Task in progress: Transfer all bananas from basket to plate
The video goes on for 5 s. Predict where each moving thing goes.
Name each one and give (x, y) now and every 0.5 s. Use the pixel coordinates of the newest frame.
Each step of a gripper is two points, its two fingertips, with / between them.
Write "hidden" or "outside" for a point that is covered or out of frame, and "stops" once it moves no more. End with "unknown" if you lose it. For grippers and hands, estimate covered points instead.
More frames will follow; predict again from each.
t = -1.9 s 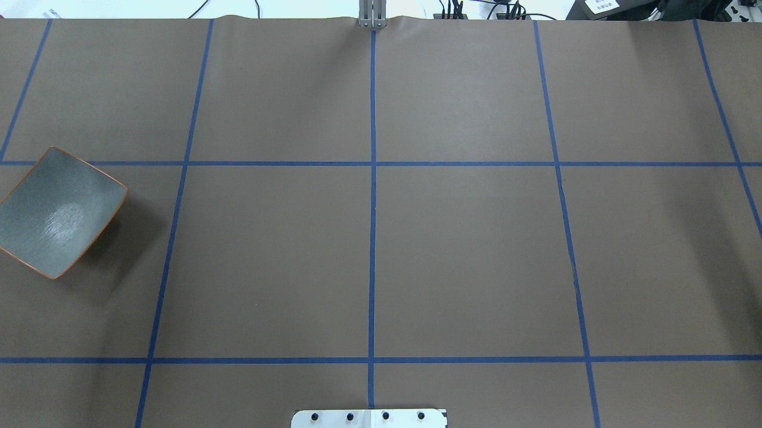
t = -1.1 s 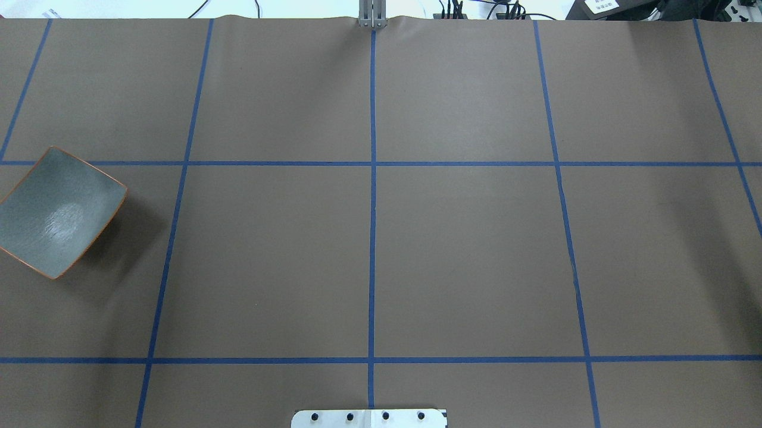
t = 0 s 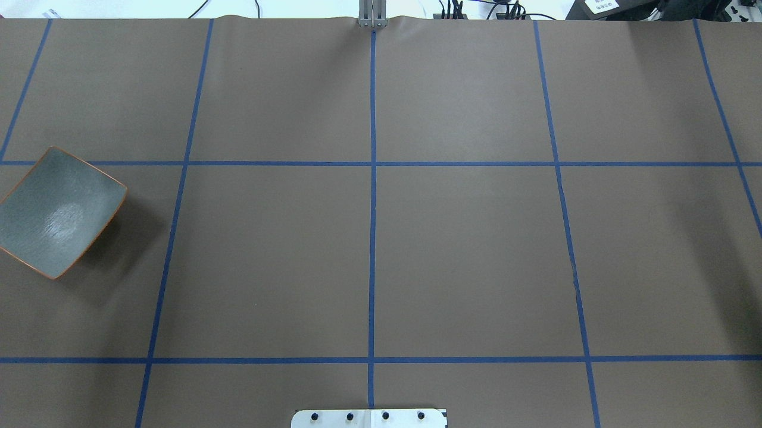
bright yellow banana: hidden hidden hidden hidden hidden hidden (752, 92) (655, 85) (505, 102) (403, 114) (357, 110)
robot's left gripper: outside outside outside outside outside outside outside outside outside (37, 71)/(77, 64) (181, 91)/(218, 64)
robot's right gripper: outside outside outside outside outside outside outside (651, 96)/(664, 82) (488, 109)/(506, 98) (389, 120)/(409, 111) (343, 124)/(363, 111)

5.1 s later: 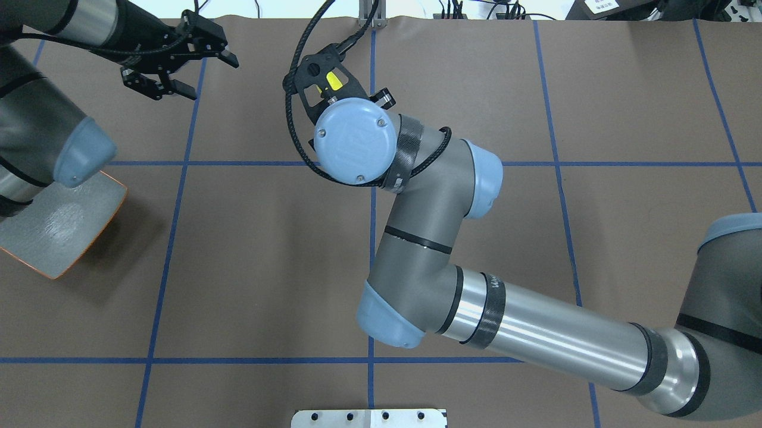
bright yellow banana: (352, 109) (327, 114) (314, 121) (299, 124) (295, 124) (290, 124) (271, 127) (185, 139) (123, 161) (86, 178) (56, 186)
robot's left gripper: (190, 92)/(228, 64) (241, 90)/(278, 57) (255, 96)/(292, 62) (260, 104)/(297, 72) (272, 101)/(293, 82) (275, 97)/(290, 85) (252, 99)/(266, 87) (173, 106)/(184, 95) (101, 125)/(111, 116) (59, 147)/(67, 140) (28, 154)/(35, 145)
robot's right gripper: (340, 125)/(360, 111) (317, 131)/(336, 115) (294, 138)/(314, 122) (285, 136)/(306, 120) (282, 134)/(303, 118) (280, 131)/(310, 112) (326, 124)/(374, 96) (419, 94)/(463, 70) (518, 67)/(558, 39) (552, 59)/(592, 30) (559, 58)/(598, 28)

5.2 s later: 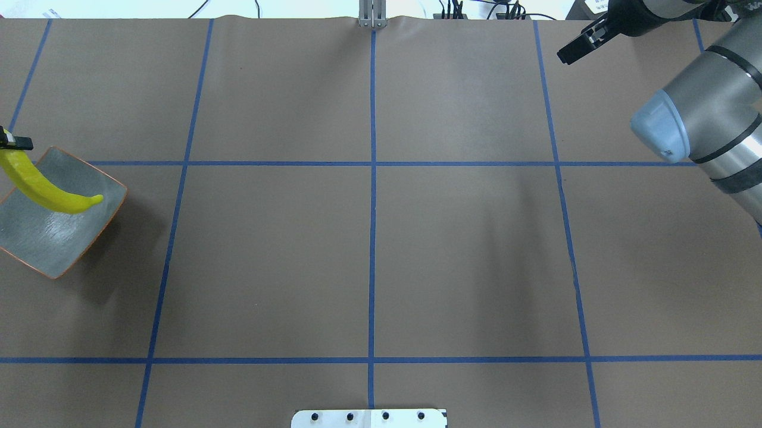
bright yellow banana: (45, 189) (41, 205) (45, 213) stops
robot's left gripper: (25, 157)/(33, 147) (21, 162)/(33, 150) (21, 157)/(34, 144) (5, 134)/(19, 118) outside/(17, 109) (0, 124)/(18, 106) stops
robot's right gripper: (560, 58)/(598, 28) (559, 57)/(598, 28) (568, 51)/(608, 22) (642, 44)/(682, 15) outside outside outside outside outside outside outside

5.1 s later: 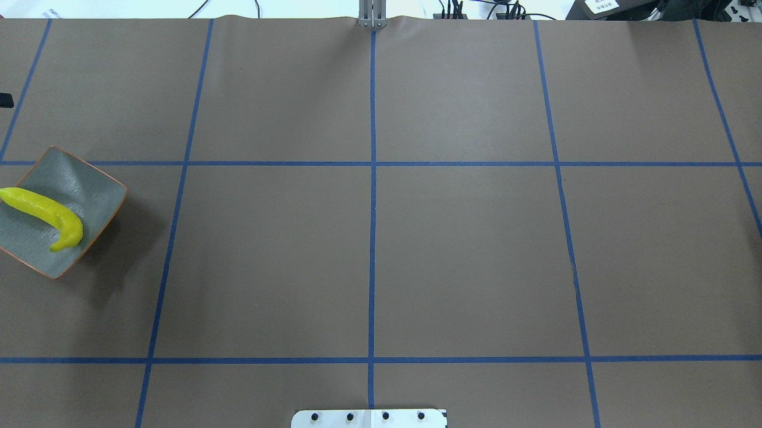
darker yellow banana: hidden hidden hidden (719, 108) (595, 103) (457, 109) (369, 115) (292, 120) (239, 124) (234, 124) (230, 130)
robot's left gripper: outside/(16, 103) outside/(15, 105) outside/(14, 108) outside/(15, 108) (2, 119)/(19, 102) (26, 101)/(43, 86) (119, 97)/(135, 87) (198, 132)/(214, 128) (217, 145)/(232, 144) (227, 150)/(237, 149) (227, 154)/(234, 153)
robot's right gripper: outside outside outside (750, 113)/outside (557, 93)/(575, 88) (403, 100)/(423, 100) (298, 97)/(322, 100) (247, 106)/(272, 110) (235, 111)/(261, 114) (227, 110)/(253, 114) (219, 103)/(260, 109)

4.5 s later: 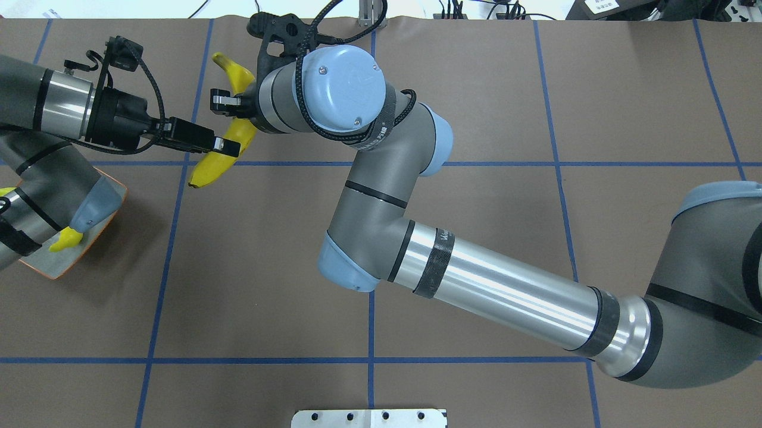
darker yellow banana: (233, 124) (230, 131) (188, 130) (112, 130) (85, 138) (81, 163) (72, 192) (65, 202) stops
robot's left gripper: (227, 150)/(237, 149) (227, 154)/(234, 153) (194, 158)/(201, 157) (104, 145)/(110, 148) (77, 161)/(81, 173) (71, 167)/(72, 184) (60, 156)/(63, 191) (34, 135)/(42, 171) (28, 117)/(43, 143) (31, 110)/(47, 134) (33, 105)/(49, 130)
robot's right gripper: (227, 110)/(253, 114) (219, 102)/(261, 108) (292, 104)/(342, 112) (397, 104)/(442, 105) (494, 106)/(536, 97) (563, 109)/(602, 95) (575, 108)/(614, 94) (596, 110)/(635, 95) (674, 132)/(710, 112) outside outside

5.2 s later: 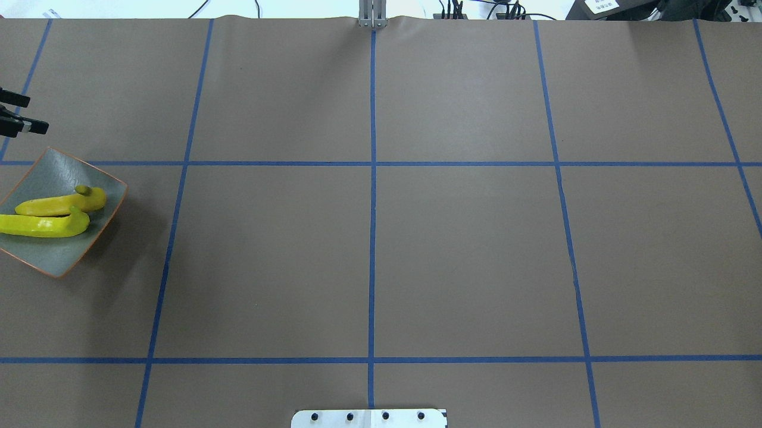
thick yellow banana: hidden hidden hidden hidden hidden hidden hidden hidden hidden (736, 68) (617, 58)
robot's left gripper: (33, 104)/(50, 129) (31, 102)/(47, 128) (28, 102)/(45, 129) (26, 104)/(43, 131) (26, 105)/(43, 132) (26, 105)/(43, 132) (25, 106)/(42, 133) (25, 108)/(42, 134) (25, 109)/(43, 133) (26, 109)/(45, 131) (41, 91)/(61, 102)
robot's right gripper: outside outside outside outside outside outside outside outside outside outside (606, 75)/(622, 69)

